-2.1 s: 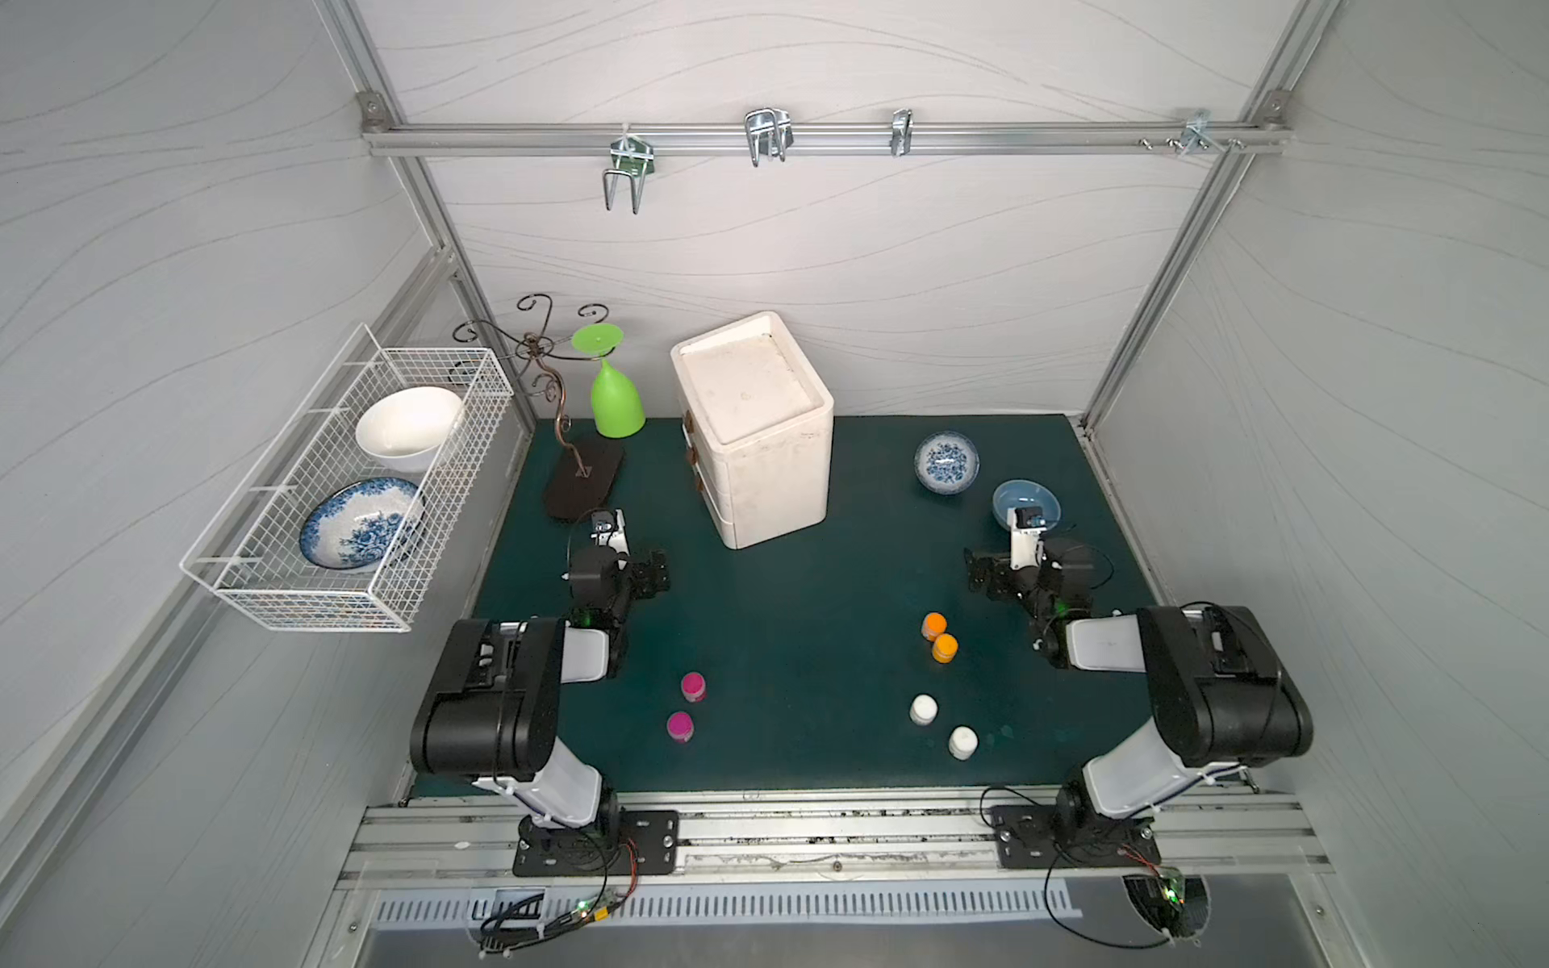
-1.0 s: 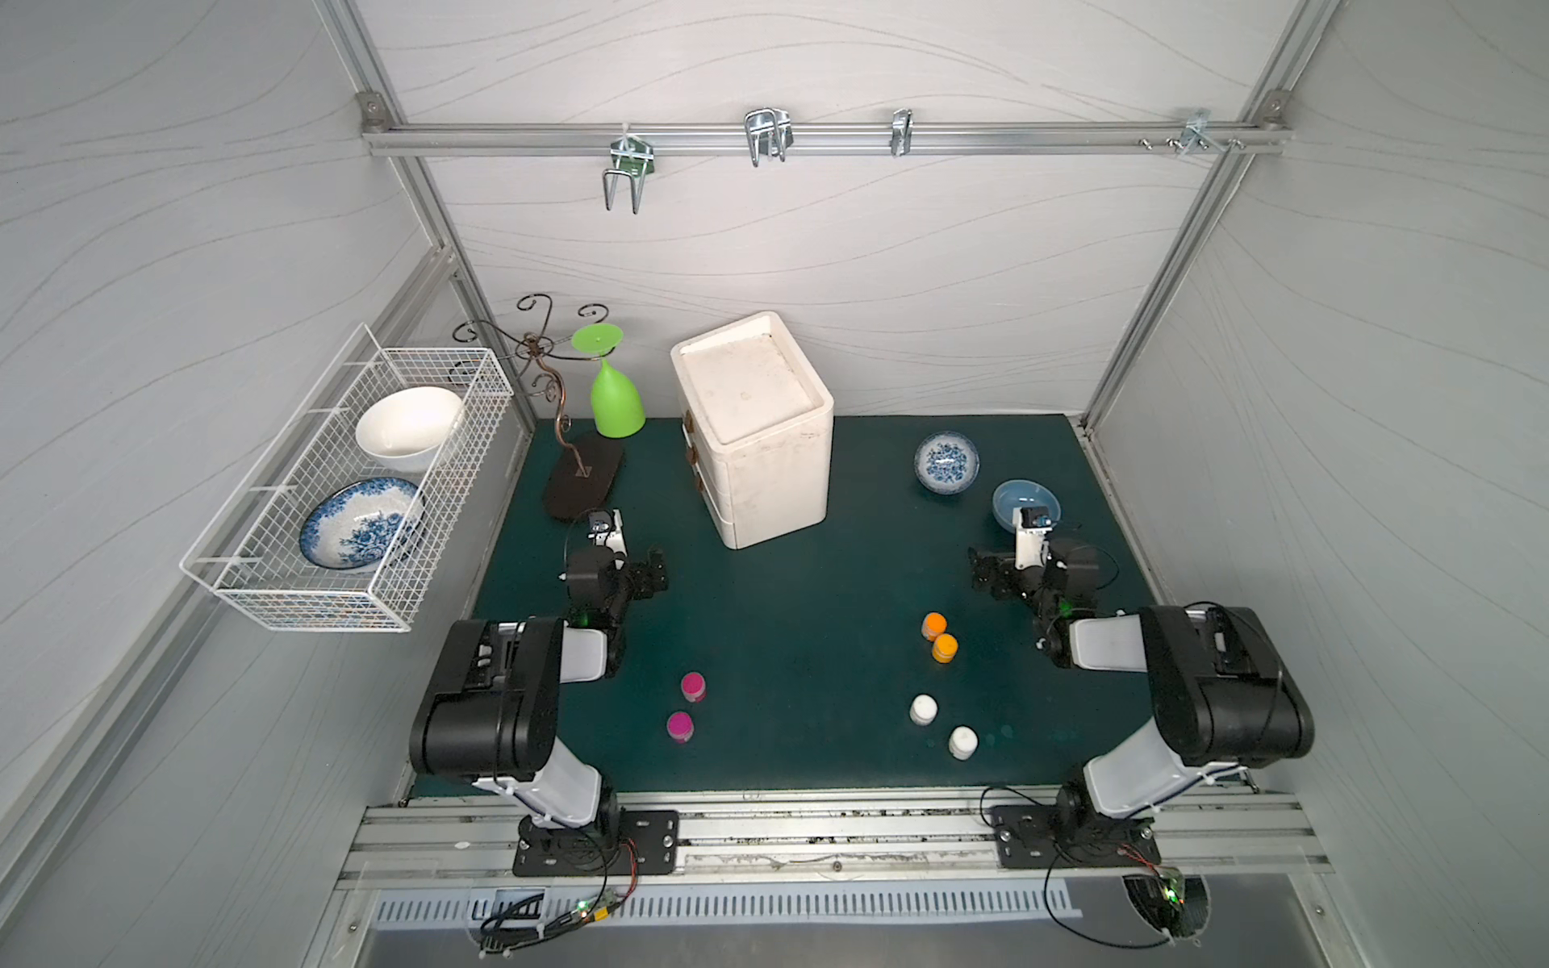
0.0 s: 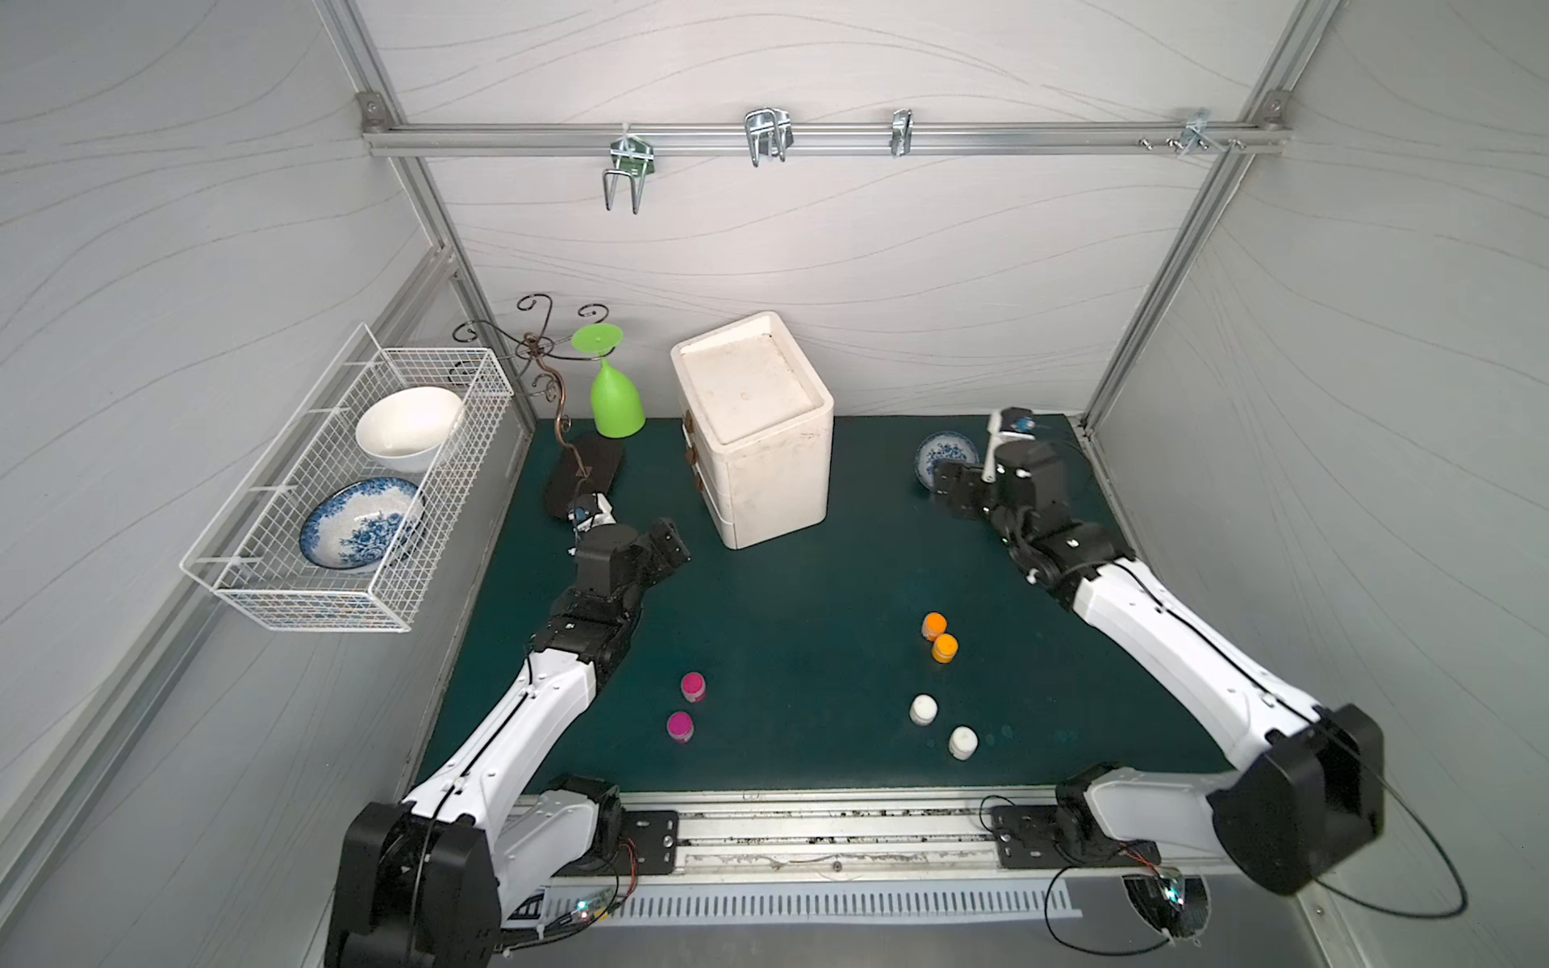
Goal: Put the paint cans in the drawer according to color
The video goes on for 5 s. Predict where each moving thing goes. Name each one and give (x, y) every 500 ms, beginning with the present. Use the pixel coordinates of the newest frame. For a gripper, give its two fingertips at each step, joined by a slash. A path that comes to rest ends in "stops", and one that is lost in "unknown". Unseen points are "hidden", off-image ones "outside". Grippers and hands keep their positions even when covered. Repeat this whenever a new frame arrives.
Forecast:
white three-drawer cabinet: (755, 428) (755, 428) (755, 428) (763, 433) (779, 446) (789, 457) (789, 457) (790, 457) (795, 458) (806, 466) (807, 489)
left gripper: (687, 557)/(670, 523) (695, 561)/(679, 527) (703, 566)/(689, 532) (705, 567)/(692, 534) (707, 556)/(694, 523) (711, 500)/(697, 468) (723, 403)/(715, 370) (731, 404)/(729, 373) (739, 422)/(741, 391) (745, 442)/(745, 408) (739, 470)/(737, 435)
right gripper: (934, 494)/(937, 467) (867, 460)/(875, 430) (800, 426)/(814, 392) (825, 411)/(842, 381) (870, 407)/(886, 376) (880, 429)/(889, 395) (869, 445)/(876, 408) (865, 443)/(872, 408) (853, 445)/(858, 411) (868, 442)/(871, 410) (872, 465)/(873, 430)

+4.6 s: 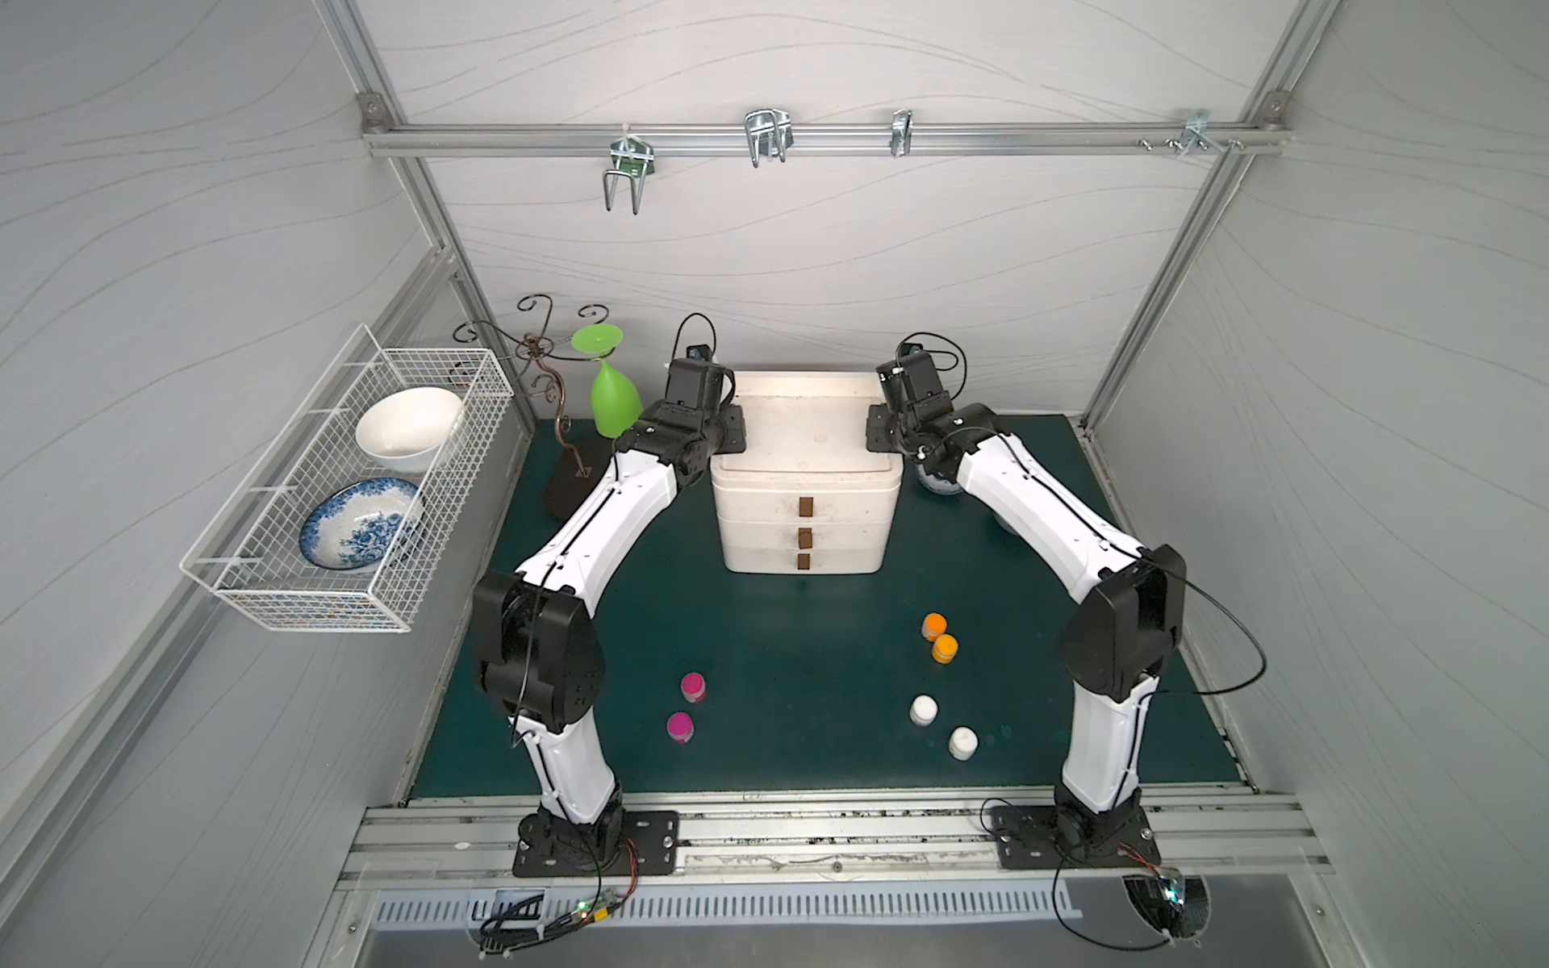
white three-drawer cabinet: (806, 469) (808, 496) (808, 511) (807, 512) (801, 504) (800, 488) (809, 484) stops
left gripper: (741, 448)/(741, 414) (739, 478)/(736, 442) (737, 491)/(732, 455) (735, 494)/(731, 457) (728, 495)/(723, 458) (730, 485)/(720, 451) (745, 477)/(733, 446) stops
right gripper: (867, 448)/(869, 414) (874, 471)/(875, 436) (902, 520)/(896, 478) (895, 601)/(880, 557) (859, 612)/(843, 573) (852, 580)/(836, 547) (842, 572)/(826, 541) (830, 562)/(820, 529) (823, 554)/(820, 520) (816, 553)/(812, 521) (813, 543)/(810, 516)

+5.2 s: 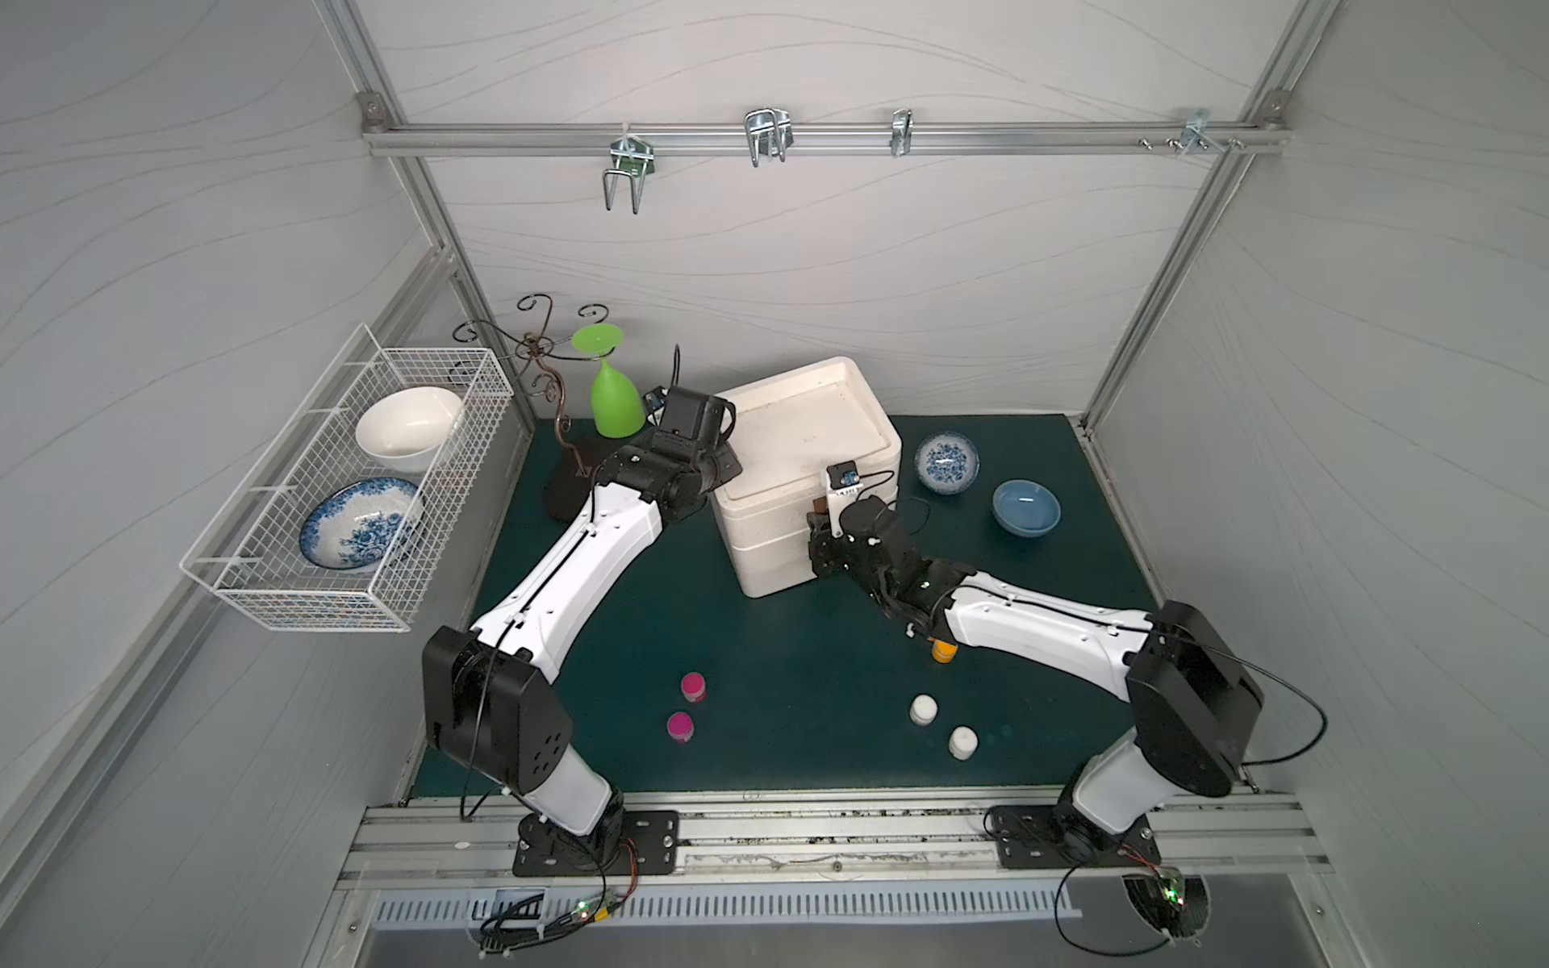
left gripper: (743, 469)/(731, 443) (745, 467)/(733, 441) (755, 461)/(743, 437) (759, 460)/(747, 436) (758, 460)/(746, 434) (755, 460)/(743, 433) (719, 566)/(721, 529) (692, 671)/(703, 626) (684, 696)/(692, 648) stops
right gripper: (813, 537)/(811, 513) (822, 531)/(819, 509) (844, 544)/(844, 524) (857, 570)/(857, 555) (859, 593)/(861, 579) (879, 641)/(864, 612) (916, 655)/(913, 626) (940, 664)/(945, 635) stops

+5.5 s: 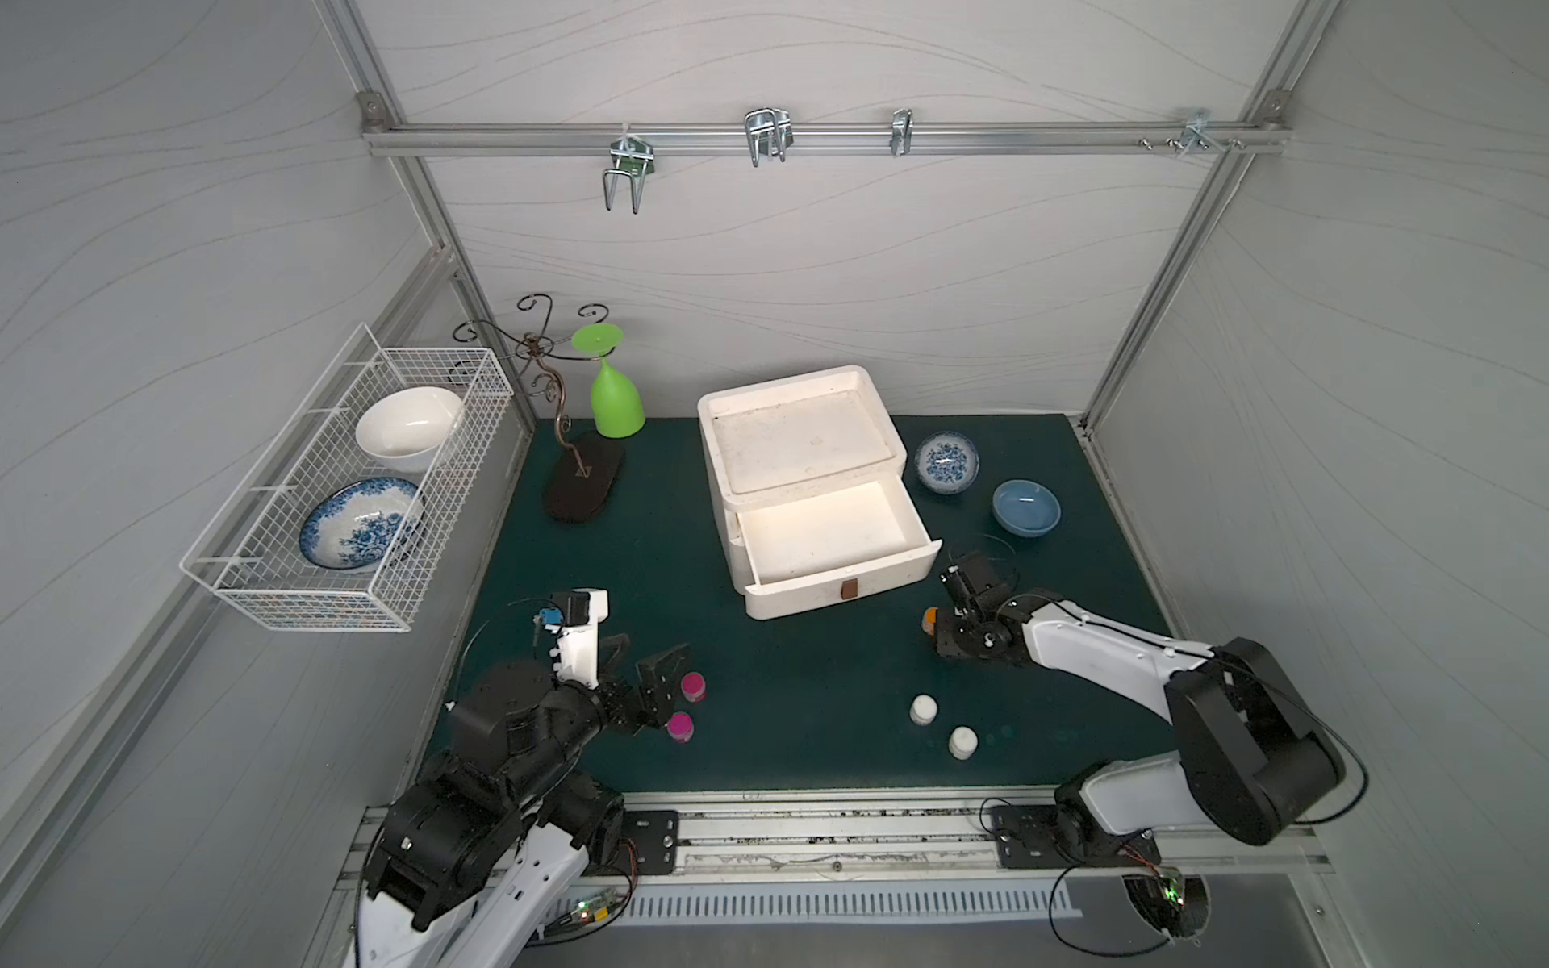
left gripper: (680, 692)/(687, 644) (680, 692)/(687, 644) (680, 692)/(687, 644) (681, 693)/(688, 645) (692, 706)/(702, 664) (704, 696)/(716, 654) stops
right gripper: (937, 649)/(939, 629) (945, 586)/(944, 565) (870, 567)/(866, 545) (789, 568)/(784, 546) (793, 565)/(784, 537) (949, 597)/(941, 562) (970, 628)/(969, 596) (932, 632)/(935, 601) (926, 629)/(930, 603) (926, 612)/(927, 590) (887, 567)/(884, 544)

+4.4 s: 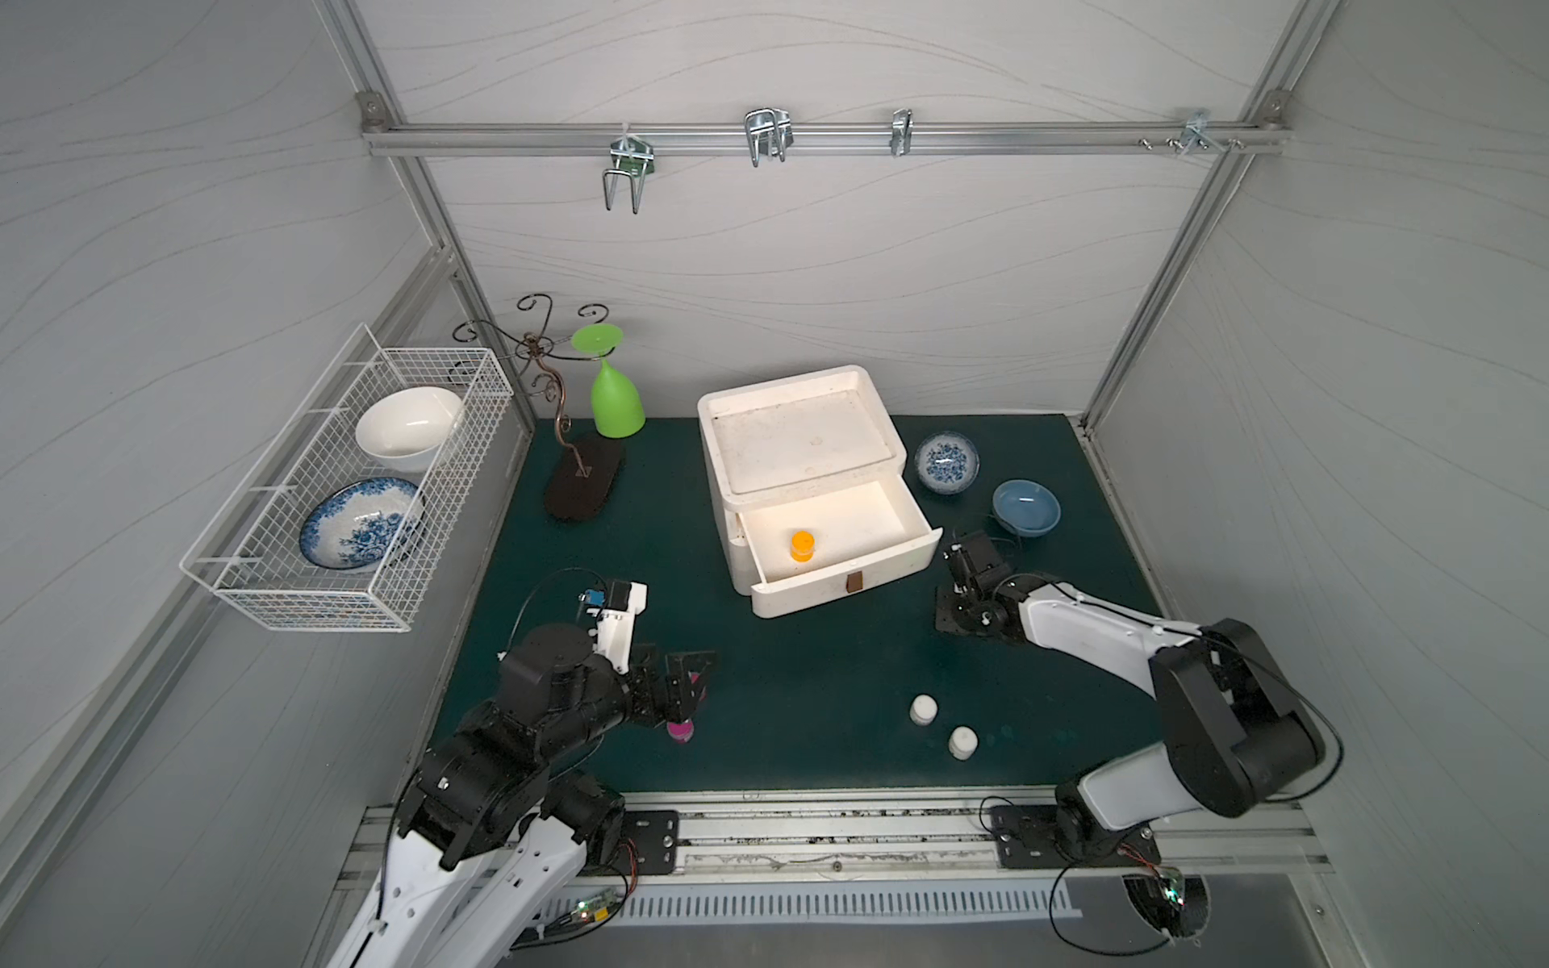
left gripper: (704, 692)/(716, 653) (704, 692)/(716, 655) (704, 692)/(716, 655) (704, 691)/(716, 653) (712, 645)/(719, 605) (731, 516)/(724, 477) (738, 458)/(733, 424) (740, 448)/(738, 414) (734, 445)/(729, 413) (727, 443)/(720, 411) (723, 441)/(716, 409)
right gripper: (937, 624)/(939, 603) (897, 579)/(895, 556) (864, 544)/(859, 521) (847, 536)/(841, 511) (861, 565)/(850, 529) (914, 645)/(896, 599) (915, 680)/(896, 637) (897, 673)/(877, 632) (846, 657)/(830, 619) (793, 640)/(780, 606) (767, 616)/(758, 579)

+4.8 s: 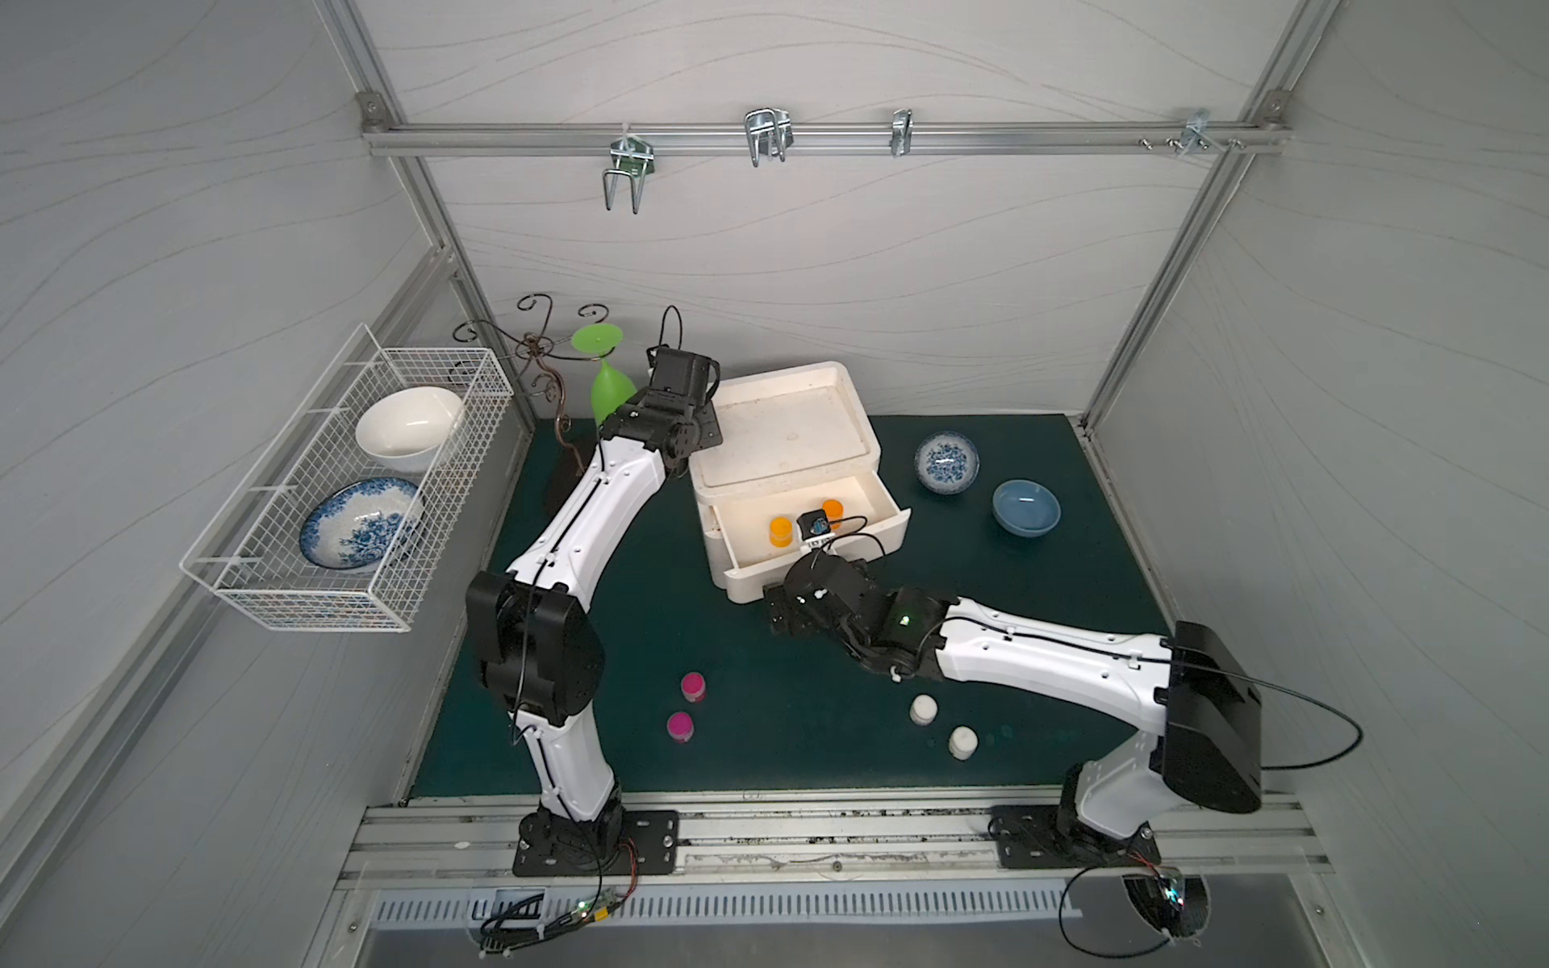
right gripper: (774, 627)/(765, 590) (753, 594)/(745, 557) (759, 579)/(751, 544) (805, 592)/(794, 560) (811, 599)/(799, 569) (789, 595)/(774, 569) (796, 582)/(786, 557) (798, 569)/(791, 547) (800, 568)/(796, 552) (811, 586)/(808, 571) (808, 610)/(808, 598)

